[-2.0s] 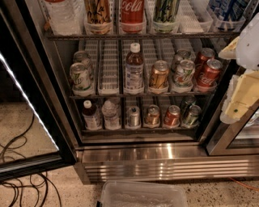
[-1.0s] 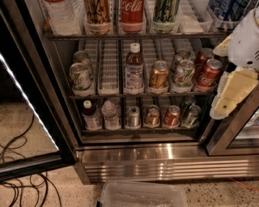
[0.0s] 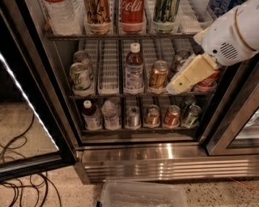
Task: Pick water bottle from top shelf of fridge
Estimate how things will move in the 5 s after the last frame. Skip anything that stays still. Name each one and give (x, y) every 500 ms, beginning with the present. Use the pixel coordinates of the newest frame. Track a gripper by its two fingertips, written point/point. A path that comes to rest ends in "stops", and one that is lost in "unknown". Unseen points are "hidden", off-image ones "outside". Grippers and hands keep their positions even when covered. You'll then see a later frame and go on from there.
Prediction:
robot gripper with yellow fingers: (170, 90)/(195, 38) (162, 88)/(189, 40) (140, 83)/(171, 45) (124, 73)/(158, 43) (123, 68)/(157, 41) (114, 70)/(152, 41) (88, 73)/(136, 40) (74, 69)/(126, 36) (61, 66)/(117, 32) (45, 61)/(107, 26) (26, 54)/(93, 17)

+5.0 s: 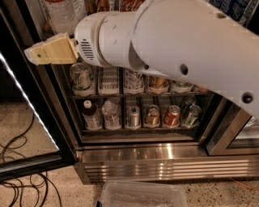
robot gripper with yellow fingers: (26, 54)/(93, 17) (35, 51)/(105, 14) (56, 51)/(130, 5) (33, 56)/(109, 2) (25, 53)/(101, 1) (24, 45)/(99, 0) (23, 38)/(97, 0) (10, 37)/(77, 0) (2, 34)/(67, 0) (17, 20)/(63, 1) (39, 3)/(64, 1)

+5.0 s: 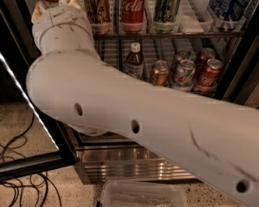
robot gripper with yellow fingers: (39, 3)/(64, 1) (36, 1)/(63, 0) (32, 0)/(62, 0) (30, 0)/(62, 0) (28, 1)/(62, 0) (26, 2)/(62, 0) (25, 3)/(62, 0) (29, 5)/(63, 1) (34, 6)/(67, 1) (39, 7)/(71, 0) (43, 6)/(74, 0)

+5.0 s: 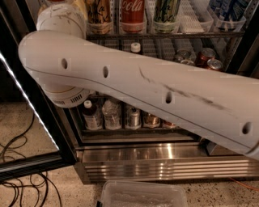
clear water bottle with red and blue label: (59, 6) (60, 5) (62, 5) (62, 5) (63, 4) hidden hidden hidden hidden hidden (56, 11)
robot gripper with yellow fingers: (43, 6)/(74, 0) (44, 6)/(76, 0) (45, 4)/(76, 0) (46, 3)/(75, 0) (49, 2)/(74, 0) (46, 1)/(72, 0) (44, 0)/(71, 0) (43, 0)/(70, 0) (32, 0)/(61, 0) (20, 0)/(52, 0) (33, 17)/(67, 13)

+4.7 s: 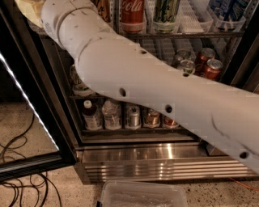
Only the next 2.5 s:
clear water bottle with red and blue label: (42, 0) (63, 17) (66, 23) (59, 29) (54, 44) (65, 64)
robot gripper with yellow fingers: (17, 0)/(52, 0) (42, 25)/(75, 19) (46, 34)/(79, 26) (38, 39)/(72, 32) (32, 54)/(67, 48) (44, 72)/(78, 67)

